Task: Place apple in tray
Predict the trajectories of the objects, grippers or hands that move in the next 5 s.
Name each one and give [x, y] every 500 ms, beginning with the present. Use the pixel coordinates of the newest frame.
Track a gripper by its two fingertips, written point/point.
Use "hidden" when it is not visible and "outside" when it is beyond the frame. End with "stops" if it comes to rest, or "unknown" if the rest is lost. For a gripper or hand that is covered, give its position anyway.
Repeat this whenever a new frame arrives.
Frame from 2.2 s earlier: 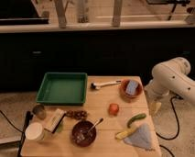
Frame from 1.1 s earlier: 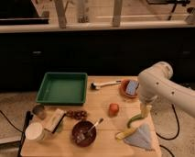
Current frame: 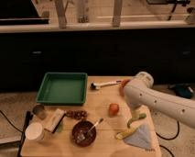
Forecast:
robot's right gripper: [135, 119]/[126, 99] [131, 119]/[122, 99] [129, 120]/[119, 100] [127, 121]/[118, 101] [125, 122]/[117, 102] [123, 122]/[115, 102] [122, 121]/[115, 102] [122, 121]/[115, 102] [121, 122]/[114, 103] [121, 123]/[113, 104] [121, 123]/[113, 105]

